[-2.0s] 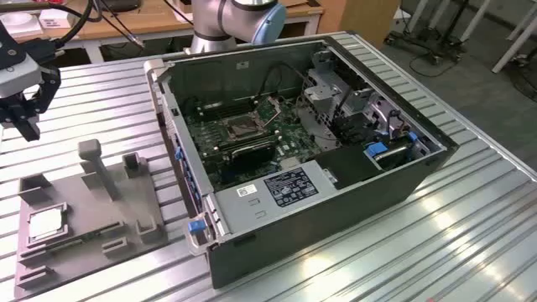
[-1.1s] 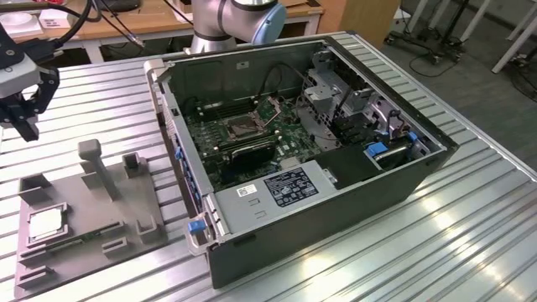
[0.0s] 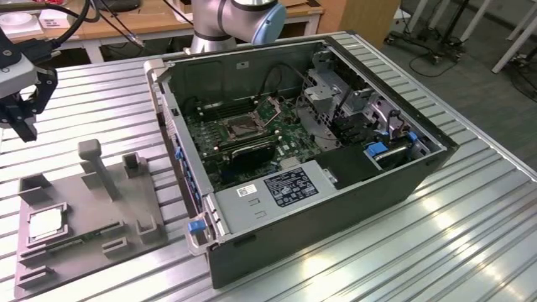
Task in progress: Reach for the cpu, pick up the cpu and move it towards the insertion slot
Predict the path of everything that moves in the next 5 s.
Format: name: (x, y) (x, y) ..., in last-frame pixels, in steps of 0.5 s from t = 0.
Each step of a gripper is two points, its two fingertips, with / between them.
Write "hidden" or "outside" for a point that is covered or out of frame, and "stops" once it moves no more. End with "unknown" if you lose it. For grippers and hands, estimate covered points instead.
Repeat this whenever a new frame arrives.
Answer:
gripper: (34, 136)/(33, 136) (32, 137)/(32, 137) (29, 137)/(29, 137) (28, 138)/(27, 138) (27, 138)/(27, 138) (25, 138)/(25, 138) (23, 139)/(23, 139) (21, 139)/(21, 139) (19, 140)/(19, 140) stops

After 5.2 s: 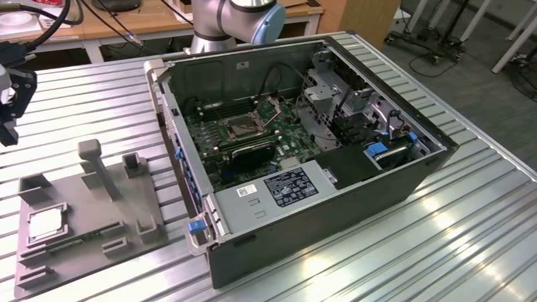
gripper: (15, 140)/(15, 141) (14, 141)/(13, 141) (13, 141)/(13, 141) (12, 142)/(11, 142) (9, 145)/(8, 145) (7, 147)/(6, 147) (6, 148)/(6, 148) (6, 149)/(6, 149) (7, 150)/(6, 150) stops

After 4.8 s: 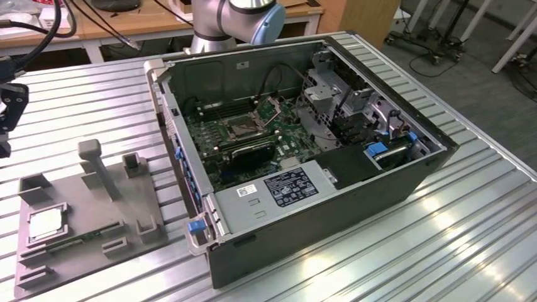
gripper: (8, 153)/(7, 153) (10, 155)/(9, 155) (11, 156)/(10, 156) (11, 157)/(11, 157) (12, 158)/(11, 158) (13, 159)/(12, 159) (14, 160)/(13, 161) (14, 163)/(14, 163) (12, 165)/(11, 165) stops

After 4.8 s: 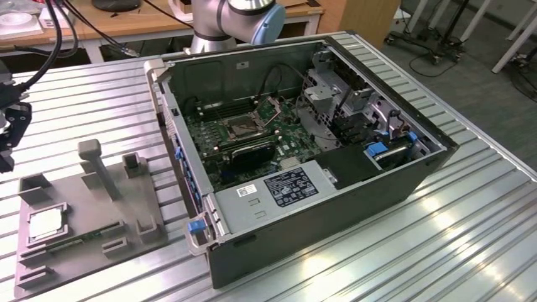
gripper: (11, 167)/(11, 167) (11, 167)/(10, 167) (10, 167)/(10, 168) (11, 168)/(10, 168) (11, 169)/(10, 169) (12, 171)/(11, 171) (18, 172)/(6, 175) (19, 173)/(6, 177) (19, 174)/(7, 177) (19, 174)/(7, 177) (24, 172)/(1, 178)

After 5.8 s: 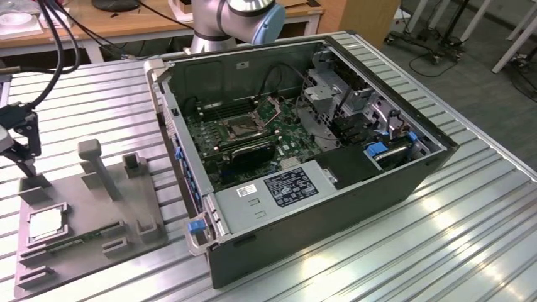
gripper: (34, 174)/outside (38, 177)/outside (42, 179)/outside (45, 179)/outside (47, 182)/outside (50, 188)/(3, 202) (53, 192)/(7, 205) (55, 195)/(10, 208) stops

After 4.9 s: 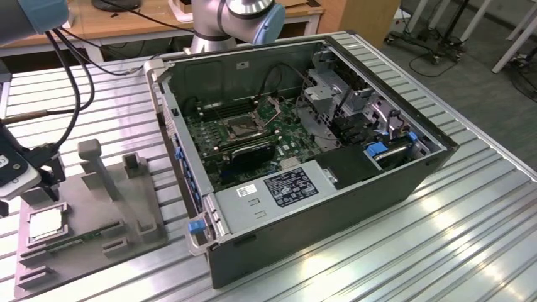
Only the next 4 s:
gripper: (56, 196)/(12, 210) (57, 198)/(13, 211) (59, 203)/(15, 217) (61, 206)/(17, 220) (62, 207)/(18, 221) (62, 207)/(18, 221) (62, 207)/(18, 221) (63, 208)/(19, 222) (65, 211)/(22, 224)

